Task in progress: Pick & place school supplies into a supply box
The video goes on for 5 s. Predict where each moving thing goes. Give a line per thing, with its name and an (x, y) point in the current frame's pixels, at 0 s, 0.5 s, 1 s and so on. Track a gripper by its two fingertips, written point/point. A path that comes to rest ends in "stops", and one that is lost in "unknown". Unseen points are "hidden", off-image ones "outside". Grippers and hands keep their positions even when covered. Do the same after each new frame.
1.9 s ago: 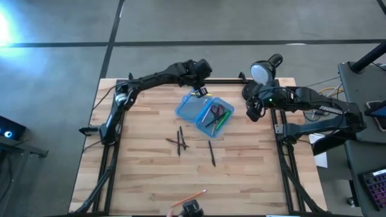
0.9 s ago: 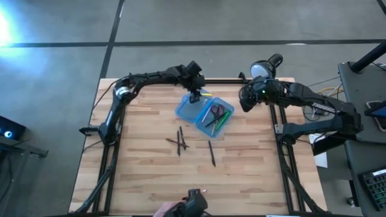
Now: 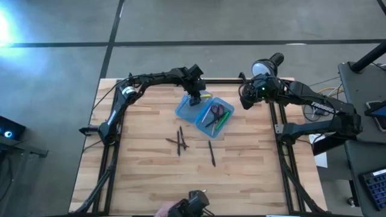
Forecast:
yellow pen: (200, 96) (197, 95) (204, 89) (205, 102) (206, 116) stops
robot's left gripper: (200, 96)/(201, 99) (196, 95)/(196, 95) (203, 90)/(203, 90) (209, 111)/(209, 112) (203, 108)/(206, 109) (182, 132)/(185, 132) (178, 141)/(179, 145) (176, 138)/(175, 142) (176, 140)/(175, 143) stops
robot's right gripper: (244, 93)/(250, 89) (244, 93)/(250, 89) (245, 91)/(252, 87) (251, 88)/(258, 84) (252, 92)/(258, 87) (250, 95)/(257, 90) (248, 97)/(254, 91) (246, 97)/(252, 92) stops

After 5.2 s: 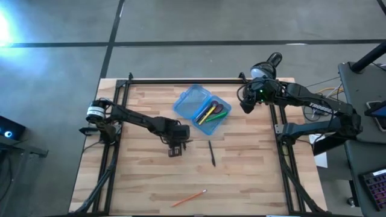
brown pen: (180, 142) (194, 138) (205, 115) (213, 117) stops
black pen: (180, 143) (181, 143) (181, 143) (181, 143) (181, 143) (181, 143) (181, 143) (181, 143) (181, 143) (181, 143) (196, 120)
robot's left gripper: (179, 143)/(179, 144) (199, 137)/(199, 137) (210, 117)/(211, 117) (210, 110)/(212, 112) (192, 118)/(196, 120) (177, 142)/(181, 142) (177, 143)/(181, 142) (178, 142)/(182, 141) (178, 142)/(181, 142) (182, 141)/(182, 141) (201, 109)/(201, 110)
robot's right gripper: (243, 97)/(249, 91) (248, 92)/(255, 87) (250, 91)/(256, 87) (250, 91)/(257, 87) (250, 91)/(257, 87) (250, 94)/(256, 90) (249, 94)/(256, 90) (249, 94)/(256, 90) (249, 94)/(256, 90) (250, 94)/(256, 89) (251, 91)/(257, 86)

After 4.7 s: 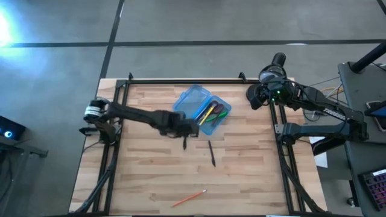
black pen: (186, 136) (203, 109) (211, 116) stops
black pen: (185, 138) (185, 138) (185, 138) (185, 138) (185, 138) (185, 138) (185, 138) (185, 137) (185, 137) (190, 124) (199, 118)
robot's left gripper: (187, 131)/(187, 131) (208, 107)/(209, 107) (210, 111)/(212, 112) (193, 111)/(196, 113) (177, 134)/(181, 134) (182, 134)/(188, 134) (184, 135)/(190, 136) (183, 137)/(189, 137) (184, 136)/(184, 136) (190, 120)/(190, 120) (210, 104)/(210, 104)

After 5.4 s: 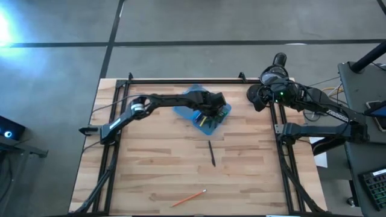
orange pencil: (189, 198) (189, 198) (189, 198) (189, 198) (189, 198) (189, 198) (188, 184) (188, 169) (186, 157) (184, 153) (184, 153)
robot's left gripper: (212, 112)/(214, 113) (199, 112)/(203, 115) (194, 163)/(196, 168) (192, 193)/(194, 199) (187, 199)/(189, 204) (183, 198)/(185, 204) (182, 197)/(182, 197) (186, 175)/(186, 175) (189, 156)/(189, 156) (176, 155)/(176, 155) (171, 159)/(171, 159)

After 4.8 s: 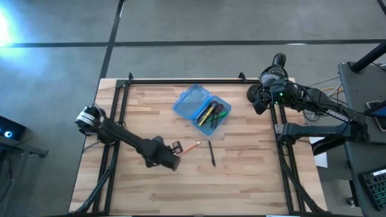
robot's left gripper: (171, 154)/(171, 154) (172, 163)/(172, 163) (173, 162)/(173, 162) stops
robot's right gripper: (253, 95)/(260, 90) (253, 94)/(260, 89) (249, 98)/(254, 93) (242, 97)/(247, 92) (238, 99)/(243, 94) (234, 101)/(238, 95) (223, 118)/(222, 110) (211, 129)/(208, 121) (204, 139)/(200, 131) (201, 144)/(196, 136) (200, 144)/(196, 137)

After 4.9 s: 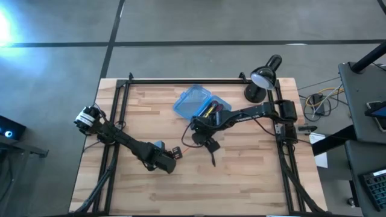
orange pencil: (186, 150) (186, 150) (186, 150) (188, 147) (200, 124) (212, 107) (214, 112) (215, 115) (217, 120) stops
robot's left gripper: (173, 160)/(173, 160) (173, 160)/(173, 160) (174, 160)/(174, 160) (174, 159)/(174, 159) (176, 142)/(176, 142) (176, 136)/(176, 136) (176, 133)/(176, 133) (177, 132)/(177, 132) (177, 132)/(177, 132) (179, 143)/(179, 143) (173, 153)/(173, 153)
robot's right gripper: (201, 144)/(197, 137) (200, 144)/(197, 139) (200, 143)/(197, 139) (199, 140)/(198, 139) (202, 126)/(202, 125) (225, 100)/(224, 100) (226, 110)/(226, 109) (225, 110)/(224, 107) (225, 115)/(227, 110) (220, 136)/(224, 132) (210, 147)/(215, 144)

